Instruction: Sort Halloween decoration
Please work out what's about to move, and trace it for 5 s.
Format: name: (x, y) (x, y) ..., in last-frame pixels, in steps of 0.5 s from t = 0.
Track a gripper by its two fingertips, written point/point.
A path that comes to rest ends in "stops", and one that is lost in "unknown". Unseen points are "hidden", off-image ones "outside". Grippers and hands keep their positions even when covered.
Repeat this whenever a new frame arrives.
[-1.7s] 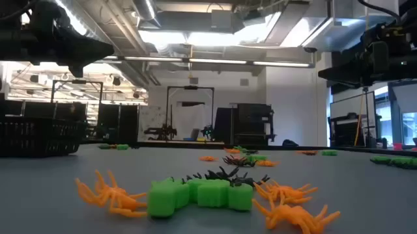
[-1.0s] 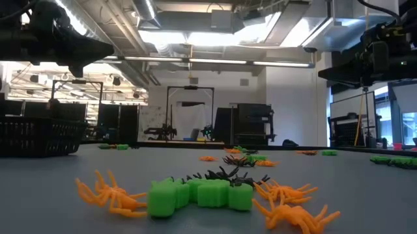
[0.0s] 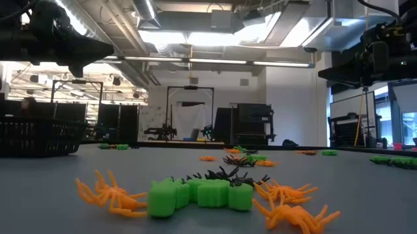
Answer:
robot's right gripper: (318, 75)/(318, 75) (318, 75)/(318, 75) (318, 75)/(318, 75) (318, 75)/(318, 75) (318, 61)/(318, 61) (319, 59)/(319, 59) (316, 85)/(316, 85) (317, 93)/(317, 93) (322, 118)/(324, 118) (305, 141)/(312, 141) (307, 152)/(313, 151)

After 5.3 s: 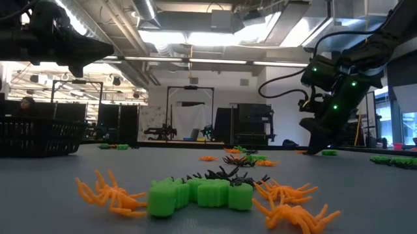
black toy spider: (310, 153) (302, 139) (313, 82) (391, 57) hidden hidden hidden hidden hidden hidden hidden
robot's right gripper: (309, 154)/(311, 153) (303, 137)/(303, 137) (320, 79)/(320, 79) outside outside outside outside outside/(402, 130) outside (381, 104)/(371, 104) outside/(416, 134)

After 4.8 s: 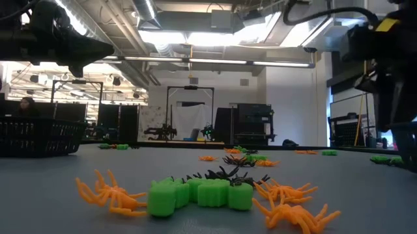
green toy spider: (404, 161) (404, 161) (404, 161) (404, 161) (404, 159) (331, 94) (259, 51) (210, 43) (167, 43) (137, 45) (156, 51)
robot's left gripper: (113, 51)/(113, 49) (113, 51)/(113, 49) (113, 51)/(113, 49) (113, 51)/(113, 49) (113, 51)/(113, 49) (113, 51)/(113, 49) (113, 51)/(113, 49) (113, 51)/(113, 49) (113, 51)/(113, 49) (113, 51)/(113, 49) (113, 43)/(112, 40)
robot's right gripper: (402, 130)/(387, 132) (411, 123)/(396, 125) (412, 143)/(408, 139) (412, 160)/(412, 159) (414, 165)/(414, 165) (325, 92)/(325, 92) (251, 47)/(251, 49) (179, 54)/(180, 55) (129, 54)/(131, 56) (142, 55)/(143, 57) (168, 45)/(168, 47)

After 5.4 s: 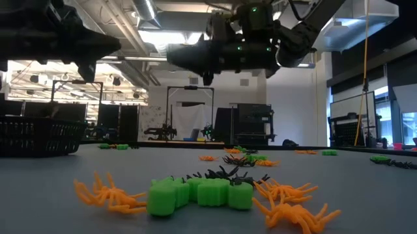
green toy spider: (171, 56) (172, 61) (172, 65) (172, 69) (171, 68) (170, 68) (170, 68) (171, 68) (167, 79) (156, 108) (146, 136)
robot's left gripper: (121, 46)/(120, 43) (139, 51)/(138, 49) (163, 58)/(163, 57) (173, 62)/(173, 59) (172, 69)/(173, 63) (170, 67)/(172, 61) (169, 72)/(169, 65) (169, 69)/(169, 67) (169, 69)/(169, 69) (163, 68)/(163, 68) (150, 90)/(150, 90)
robot's right gripper: (168, 57)/(168, 59) (169, 66)/(169, 68) (169, 70)/(170, 72) (169, 71)/(170, 73) (170, 74)/(170, 75) (169, 74)/(170, 76) (168, 72)/(168, 73) (168, 72)/(168, 73) (168, 72)/(169, 75) (170, 79)/(171, 85) (170, 81)/(172, 86)

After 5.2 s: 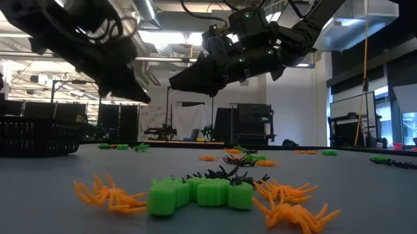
green toy spider: (141, 148) (142, 148) (142, 148) (133, 138) (108, 111) (77, 94) (48, 102) (48, 102) (49, 102) (49, 102) (42, 114)
robot's left gripper: (150, 104)/(150, 103) (144, 129)/(148, 129) (147, 145)/(151, 146) (144, 152)/(145, 153) (128, 117)/(128, 117) (79, 99)/(79, 99) (58, 108)/(58, 107) (58, 109)/(59, 106) (59, 109)/(60, 106) (59, 109)/(60, 106) (40, 107)/(40, 104)
robot's right gripper: (170, 81)/(172, 86) (170, 82)/(172, 86) (170, 82)/(172, 86) (171, 84)/(173, 89) (171, 84)/(173, 88) (171, 83)/(172, 87) (170, 80)/(171, 85) (175, 56)/(175, 63) (265, 12)/(264, 21) (277, 32)/(272, 40) (286, 76)/(281, 82)

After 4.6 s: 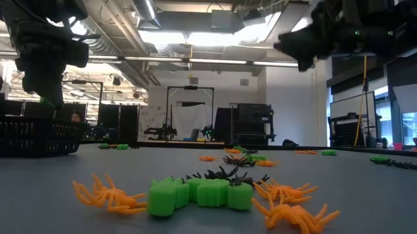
green toy spider: (49, 102) (41, 118) (31, 138) (28, 146) stops
robot's left gripper: (59, 109)/(60, 106) (35, 109)/(35, 106) (43, 112)/(45, 106) (90, 86)/(92, 82) (98, 77)/(100, 75) (104, 95)/(108, 92) (93, 116)/(98, 115) (104, 133)/(109, 132) (102, 144)/(107, 145) (100, 147)/(106, 147) (99, 153)/(103, 153)
robot's right gripper: (277, 41)/(273, 49) (288, 82)/(284, 88) (293, 91)/(288, 97) stops

